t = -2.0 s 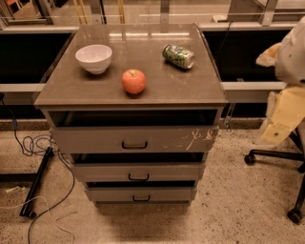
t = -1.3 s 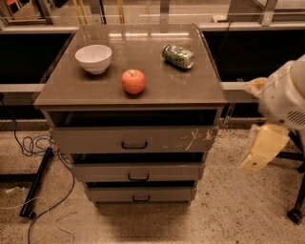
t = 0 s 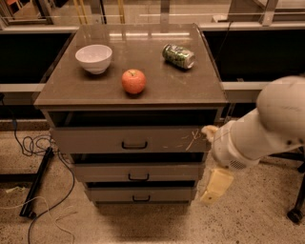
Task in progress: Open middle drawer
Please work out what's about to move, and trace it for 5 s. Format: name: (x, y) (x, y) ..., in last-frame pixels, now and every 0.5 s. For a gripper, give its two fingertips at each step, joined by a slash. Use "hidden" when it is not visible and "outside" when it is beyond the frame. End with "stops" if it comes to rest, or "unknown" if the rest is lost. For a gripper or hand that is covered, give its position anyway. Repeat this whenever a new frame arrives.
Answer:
robot gripper: (203, 130)/(203, 201) (194, 134)/(194, 200) (186, 139)/(185, 199) (187, 144)/(183, 200) (188, 151)/(182, 202) (189, 155)/(181, 203) (186, 158)/(177, 205) (181, 161)/(172, 207) (178, 160)/(168, 205) (175, 158)/(164, 201) (173, 158)/(162, 197)

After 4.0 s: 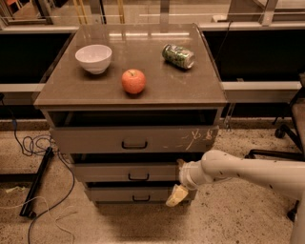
grey drawer with black handle: (138, 169) (138, 169) (138, 169) (138, 169) (137, 170) (137, 172) (137, 174) stops
robot gripper: (178, 160)/(168, 205) (175, 158)/(164, 201) (173, 158)/(162, 197) (171, 159)/(162, 190) (169, 162)/(164, 179) (168, 166)/(164, 179) (166, 170)/(164, 179) (165, 169)/(164, 179) (165, 169)/(163, 179) (166, 170)/(163, 180) (166, 170)/(163, 182)

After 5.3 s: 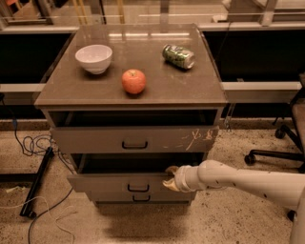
grey drawer with black handle: (137, 175) (137, 178) (137, 179) (137, 180) (137, 180) (137, 180) (137, 180) (136, 183) stops
robot gripper: (166, 170)/(163, 183) (165, 176)/(163, 186) (166, 178)/(163, 188) (166, 177)/(163, 190) (168, 173)/(162, 194) (169, 173)/(162, 195) (167, 180)/(165, 189) (167, 187)/(165, 196) (167, 189)/(166, 198) (167, 188)/(165, 198) (171, 177)/(163, 209)

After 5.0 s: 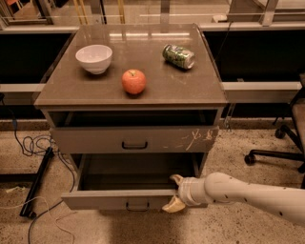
grey drawer with black handle: (136, 184) (136, 185) (136, 186) (136, 187) (136, 187) (136, 187) (136, 187) (136, 187) (135, 190) (135, 193) (135, 193)
robot gripper: (171, 177)/(163, 209) (170, 183)/(164, 206) (170, 192)/(169, 201) (169, 195)/(168, 205) (169, 195)/(168, 205) (171, 191)/(167, 210) (177, 179)/(166, 225) (173, 191)/(167, 216) (172, 201)/(168, 215) (171, 207)/(169, 218) (176, 197)/(169, 230)

